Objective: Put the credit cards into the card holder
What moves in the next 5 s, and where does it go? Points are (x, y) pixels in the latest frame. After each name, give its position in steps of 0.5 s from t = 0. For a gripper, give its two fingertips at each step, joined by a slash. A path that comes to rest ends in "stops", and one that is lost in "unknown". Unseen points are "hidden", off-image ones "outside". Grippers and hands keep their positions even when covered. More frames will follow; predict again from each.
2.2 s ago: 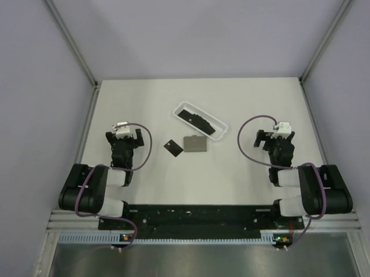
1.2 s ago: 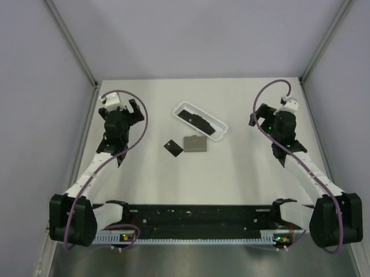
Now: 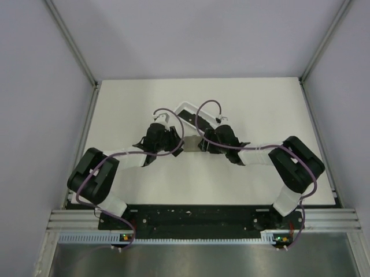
grey card holder: (195, 144) (195, 145) (206, 148) (216, 160) (213, 169) (211, 173) stops
robot's left gripper: (177, 143)/(183, 142) (181, 144)/(186, 144) (168, 135)/(184, 133) (155, 140)/(172, 138) (144, 145)/(162, 142) (166, 162)/(169, 162) (189, 184)/(189, 184) (201, 183)/(201, 183) (203, 184)/(203, 184) (200, 186)/(200, 186) (197, 177)/(197, 177)
robot's right gripper: (199, 145)/(208, 146) (199, 147)/(199, 147) (211, 146)/(211, 146) (224, 158)/(224, 158) (195, 184)/(204, 176) (223, 155)/(225, 155) (222, 162)/(222, 162) (223, 163)/(223, 163) (222, 166)/(222, 166) (223, 169)/(223, 169) (223, 176)/(223, 176)

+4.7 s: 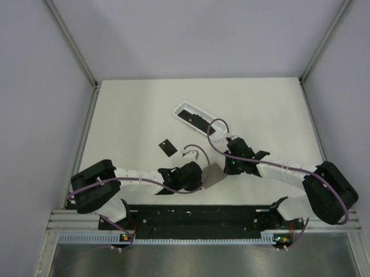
grey card holder: (213, 175) (209, 174) (208, 175) (208, 175) (206, 176) (203, 176) (203, 176) (204, 176) (204, 176) (203, 174) (200, 170)
robot's left gripper: (201, 184)/(201, 184) (196, 171)/(196, 171) (185, 155)/(187, 155) (186, 173)/(188, 173) (194, 175)/(195, 175) (190, 173)/(194, 173) (190, 177)/(190, 177) (194, 180)/(194, 180) (195, 180)/(195, 180) (189, 169)/(195, 169) (186, 167)/(196, 167)
robot's right gripper: (224, 172)/(224, 172) (220, 182)/(220, 182) (213, 182)/(214, 182) (217, 174)/(225, 172) (213, 177)/(219, 175) (214, 176)/(214, 176) (205, 172)/(216, 169) (203, 175)/(212, 172) (205, 172)/(210, 171) (207, 170)/(211, 169) (203, 166)/(206, 166)

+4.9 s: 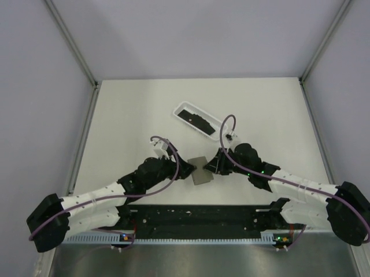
grey card holder: (201, 170) (197, 171) (196, 170) (195, 170) (193, 170) (195, 170) (198, 172) (200, 175) (201, 178) stops
robot's left gripper: (186, 167)/(196, 166) (191, 169)/(192, 169) (191, 166)/(192, 166) (190, 166)/(191, 166) (189, 167)/(190, 167) (188, 166)/(189, 166) (194, 169)/(195, 170) (184, 166)/(195, 166) (166, 160)/(177, 158) (153, 161)/(154, 160) (155, 159)/(155, 159)
robot's right gripper: (204, 167)/(207, 167) (203, 167)/(210, 167) (196, 166)/(204, 165) (196, 167)/(203, 166) (194, 168)/(200, 167) (210, 167)/(217, 167) (212, 163)/(220, 163) (218, 162)/(227, 161) (208, 164)/(217, 163) (176, 150)/(183, 147) (171, 140)/(177, 139)

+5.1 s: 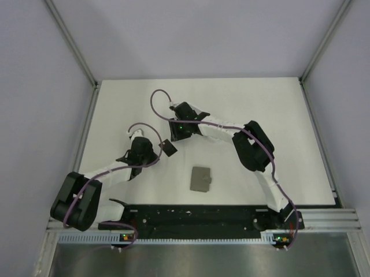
black credit card: (168, 148) (166, 149) (168, 155) (171, 165) (170, 171) (170, 172) (171, 173) (170, 175) stops
robot's left gripper: (157, 157)/(157, 157) (161, 154)/(161, 154) (164, 157)/(164, 157) (167, 174)/(167, 174) (163, 182)/(163, 182) (162, 176)/(162, 176) (165, 174)/(165, 174) (169, 182)/(169, 182) (164, 183)/(164, 183) (160, 178)/(160, 178) (158, 177)/(158, 177)
robot's right gripper: (172, 141)/(176, 140) (167, 149)/(171, 147) (168, 153)/(172, 151) (173, 172)/(177, 170) (176, 187)/(181, 184) (176, 170)/(181, 167) (171, 174)/(176, 172) (170, 185)/(175, 183) (176, 182)/(181, 180) (169, 163)/(169, 163) (169, 167)/(169, 167)

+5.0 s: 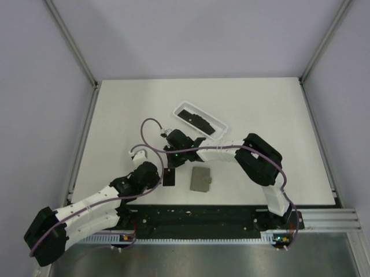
black credit card: (169, 177) (171, 183) (175, 189) (179, 191) (183, 194) (186, 197) (188, 197) (188, 197) (188, 197) (190, 198) (191, 199)
robot's left gripper: (158, 177)/(158, 177) (164, 179)/(164, 179) (167, 187)/(167, 187) (173, 195)/(173, 195) (175, 199)/(175, 199) (178, 202)/(178, 202) (177, 205)/(177, 205) (174, 205)/(174, 205) (173, 192)/(176, 193) (178, 192)/(178, 192) (186, 195)/(186, 195)
robot's right gripper: (169, 167)/(169, 167) (170, 173)/(170, 173) (172, 177)/(172, 177) (172, 178)/(172, 178) (175, 184)/(175, 184) (180, 188)/(180, 188) (183, 185)/(185, 184) (193, 202)/(199, 201) (196, 206)/(203, 207) (188, 204)/(194, 207) (188, 203)/(191, 206)

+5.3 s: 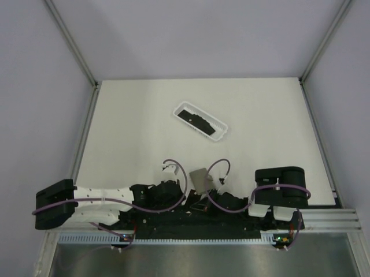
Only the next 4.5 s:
grey card holder: (201, 181) (196, 179) (193, 177) stops
black credit card: (193, 200) (193, 191) (193, 179) (193, 176) (193, 176) (194, 176) (195, 176) (199, 175) (202, 174) (199, 177)
robot's left gripper: (185, 197)/(185, 197) (171, 185)/(176, 185) (169, 167)/(179, 166) (188, 167)/(192, 169) (193, 172)/(193, 172) (194, 172)/(194, 172) (194, 171)/(194, 171) (183, 166)/(192, 170) (182, 174)/(182, 174) (181, 179)/(181, 179)
robot's right gripper: (191, 206)/(191, 206) (185, 200)/(185, 200) (195, 187)/(195, 187) (193, 184)/(193, 184) (194, 181)/(196, 179) (196, 174)/(198, 172) (196, 173)/(196, 173) (205, 166)/(205, 166) (203, 173)/(203, 173) (199, 175)/(199, 175)

